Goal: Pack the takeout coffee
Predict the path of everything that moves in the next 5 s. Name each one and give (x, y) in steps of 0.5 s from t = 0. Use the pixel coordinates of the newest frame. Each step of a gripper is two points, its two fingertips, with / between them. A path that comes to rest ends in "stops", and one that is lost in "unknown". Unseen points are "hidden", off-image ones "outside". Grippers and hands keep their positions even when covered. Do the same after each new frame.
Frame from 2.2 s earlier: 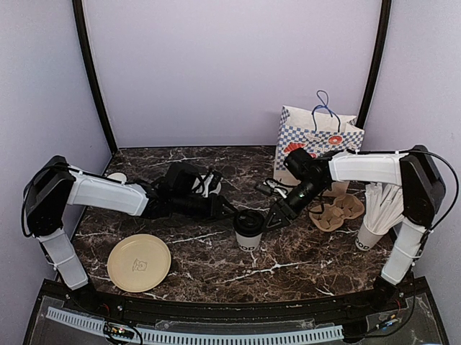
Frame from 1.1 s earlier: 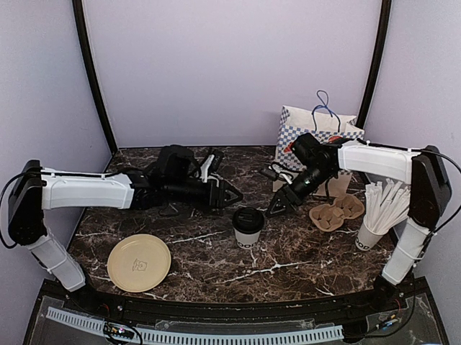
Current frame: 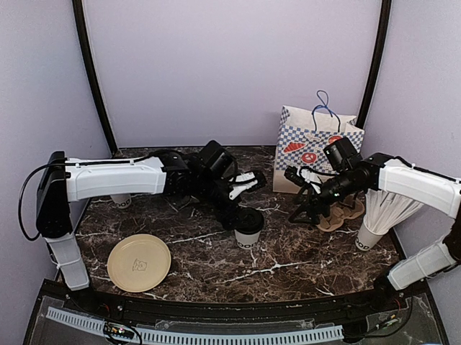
white coffee cup with black lid: (248, 229) (248, 229) (248, 229) (248, 229) (248, 229) (246, 227) (240, 204) (233, 181) (226, 170) stops
robot's left gripper: (240, 201)/(250, 225) (245, 204)/(254, 225) (245, 204)/(255, 227) (247, 202)/(257, 226) (248, 207)/(257, 229) (247, 207)/(255, 227) (239, 195)/(250, 213) (230, 158)/(245, 171) (220, 154)/(236, 164) (219, 144)/(238, 156) (166, 153)/(184, 161)

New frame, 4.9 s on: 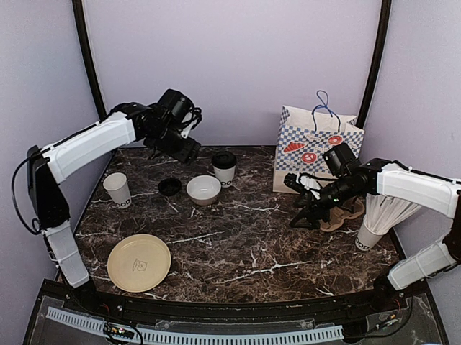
white paper cup: (118, 190) (118, 190) (118, 190) (117, 189) (178, 193) (216, 220) (225, 231) (227, 233) stops
robot's left gripper: (177, 149)/(195, 158) (118, 182)/(133, 185) (118, 184)/(128, 186) (124, 185)/(125, 186) (181, 176)/(182, 176) (226, 217)/(227, 218) (234, 230)/(235, 231) (230, 228)/(237, 239) (192, 173)/(206, 185) (160, 181)/(171, 190) (169, 182)/(178, 190)

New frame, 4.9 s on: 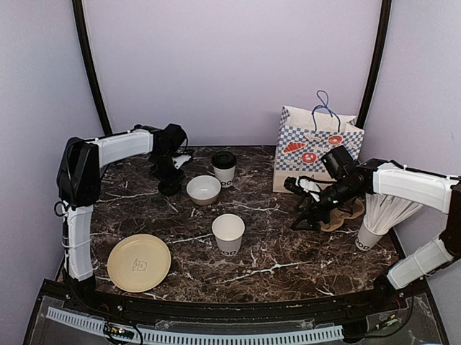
black plastic lid: (169, 187) (169, 187) (168, 180) (169, 165) (236, 173) (297, 199) (314, 196) (313, 196) (315, 197) stops
robot's left gripper: (167, 182)/(177, 190) (171, 186)/(178, 192) (173, 190)/(176, 192) (175, 170)/(178, 172) (210, 137)/(211, 137) (212, 146)/(213, 145) (211, 159)/(217, 160) (210, 166)/(216, 169) (207, 174)/(214, 178) stops
robot's right gripper: (293, 227)/(296, 210) (293, 228)/(296, 210) (293, 228)/(296, 211) (290, 215)/(293, 198) (276, 150)/(282, 136) (270, 181)/(278, 164) (299, 200)/(309, 183) (305, 204)/(316, 192) (312, 204)/(327, 190) (315, 207)/(331, 194) (313, 209)/(331, 196)

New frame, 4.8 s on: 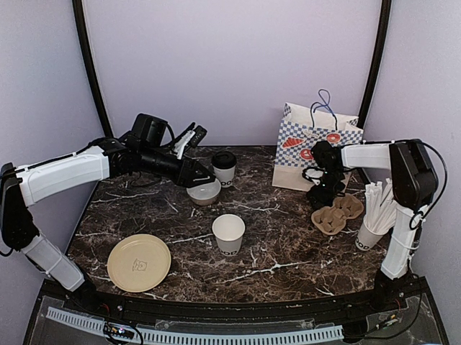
black plastic lid: (318, 198) (318, 198) (305, 210) (297, 217) (297, 218) (297, 217) (266, 206) (243, 209) (235, 217) (231, 222) (228, 226)
robot's left gripper: (208, 175)/(214, 179) (209, 176)/(216, 181) (207, 178)/(214, 183) (205, 179)/(212, 183) (204, 179)/(212, 184) (204, 179)/(211, 184) (190, 176)/(199, 180) (181, 169)/(191, 173) (179, 173)/(190, 177) stops
robot's right gripper: (314, 207)/(331, 195) (312, 209)/(328, 198) (294, 215)/(307, 202) (291, 219)/(304, 204) (292, 223)/(304, 209) (293, 222)/(304, 208) (265, 203)/(270, 184) (245, 221)/(247, 202) (234, 229)/(235, 210) (232, 232)/(234, 211) (230, 236)/(231, 214)

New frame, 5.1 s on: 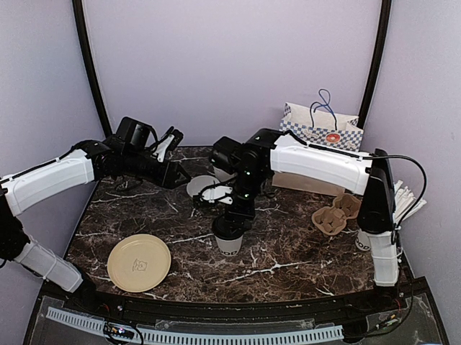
robot's left gripper: (179, 176)/(190, 179) (178, 179)/(190, 182) (188, 202)/(197, 200) (199, 215)/(205, 212) (206, 221)/(211, 219) (209, 225)/(213, 222) (211, 227)/(214, 225) (210, 225)/(215, 224) (208, 207)/(216, 206) (217, 199)/(226, 199) (219, 210)/(225, 210)
robot's right gripper: (230, 237)/(231, 214) (233, 236)/(234, 207) (256, 207)/(268, 192) (252, 220)/(257, 220) (247, 228)/(251, 229) (245, 229)/(248, 231) (244, 231)/(248, 234) (244, 228)/(249, 230) (245, 224)/(250, 224) (240, 230)/(247, 224) (242, 221)/(252, 215)

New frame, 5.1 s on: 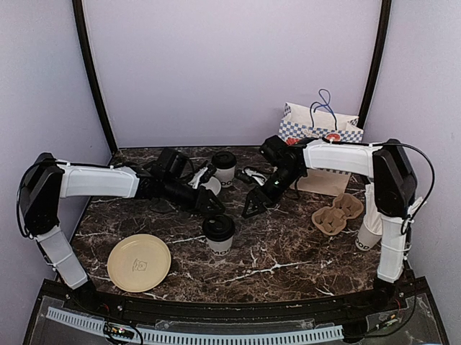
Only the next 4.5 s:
robot's left gripper: (218, 211)/(224, 211) (209, 202)/(218, 201) (193, 209)/(199, 207) (201, 212)/(205, 210) (203, 216)/(207, 214) (203, 219)/(207, 217) (203, 218)/(206, 217) (198, 202)/(205, 200) (202, 193)/(212, 201) (209, 205)/(217, 226)
robot's right gripper: (244, 217)/(254, 211) (247, 219)/(255, 215) (237, 232)/(242, 228) (234, 233)/(240, 231) (232, 233)/(238, 231) (231, 234)/(237, 233) (231, 232)/(239, 231) (233, 224)/(240, 221) (258, 202)/(263, 194) (278, 190)/(281, 177)

